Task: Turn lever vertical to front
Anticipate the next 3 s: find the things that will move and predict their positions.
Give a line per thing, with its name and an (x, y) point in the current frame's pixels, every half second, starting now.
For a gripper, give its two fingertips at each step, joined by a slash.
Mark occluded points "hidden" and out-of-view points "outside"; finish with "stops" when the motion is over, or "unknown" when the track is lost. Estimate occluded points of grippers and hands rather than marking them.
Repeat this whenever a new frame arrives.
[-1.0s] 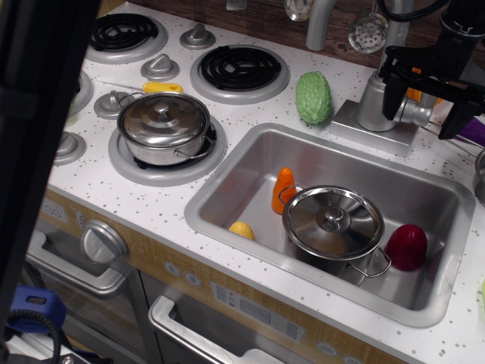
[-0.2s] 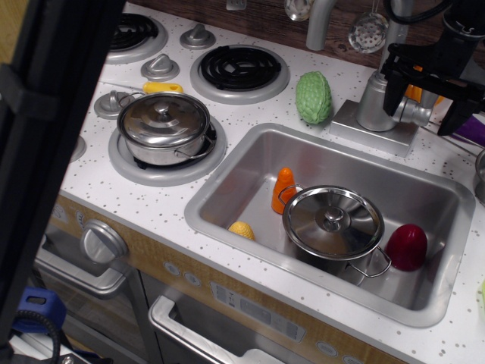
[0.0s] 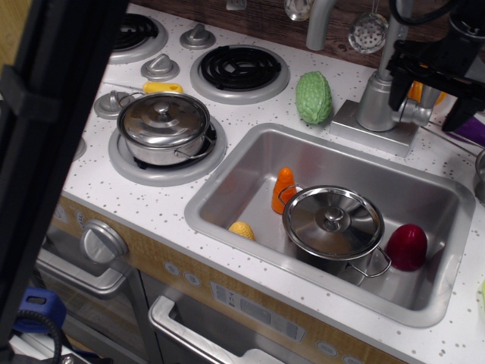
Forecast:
gray faucet lever: (430, 96) (430, 96) (430, 96) (429, 98) (424, 108) (419, 119) (415, 129)
black robot gripper: (394, 110)/(446, 130) (404, 95)/(454, 115) (410, 89)/(458, 108) (414, 92)/(449, 106) (405, 111)/(435, 122) (398, 132)/(427, 142) (393, 147)/(421, 157)

